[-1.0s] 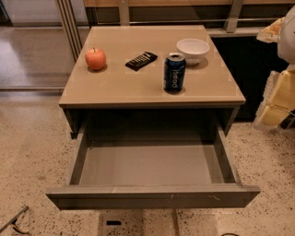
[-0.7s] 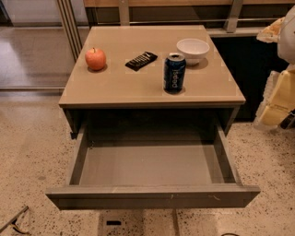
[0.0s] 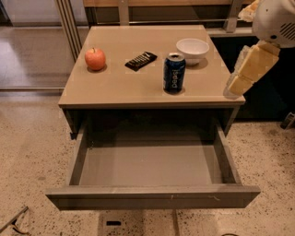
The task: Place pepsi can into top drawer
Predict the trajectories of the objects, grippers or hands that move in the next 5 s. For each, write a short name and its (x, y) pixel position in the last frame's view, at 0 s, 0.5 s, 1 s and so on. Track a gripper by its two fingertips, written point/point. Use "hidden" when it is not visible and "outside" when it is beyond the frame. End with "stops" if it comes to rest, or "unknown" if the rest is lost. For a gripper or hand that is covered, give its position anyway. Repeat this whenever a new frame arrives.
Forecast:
blue Pepsi can: (175, 73) (175, 73) (175, 73) (175, 73) (175, 73) (175, 73) (175, 73) (175, 73) (174, 73) (175, 76) (177, 84)
robot gripper with yellow fingers: (230, 94)/(239, 16) (206, 80)/(222, 13) (194, 81)/(210, 26) (190, 87)/(207, 35) (184, 91)/(202, 40) (178, 92)/(195, 44) (172, 94)/(188, 48) (168, 90)/(180, 54) (167, 83)/(174, 59) (168, 86)/(175, 61) (171, 94)/(180, 67)

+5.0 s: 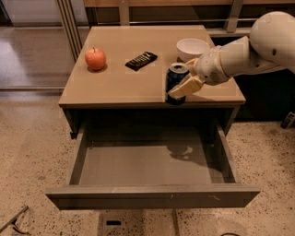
blue Pepsi can: (177, 84) (180, 89) (180, 107) (177, 130) (176, 141) (176, 147) (177, 153) (176, 155) (176, 157) (176, 156) (176, 153)
robot gripper with yellow fingers: (171, 94)/(180, 67) (176, 100)/(184, 70) (176, 118)/(183, 86) (174, 141)/(180, 110) (173, 153)/(178, 123) (174, 159)/(178, 130) (174, 164)/(177, 136) (173, 165)/(176, 139) (173, 167)/(175, 141) (172, 166)/(175, 140) (175, 171)/(177, 133)

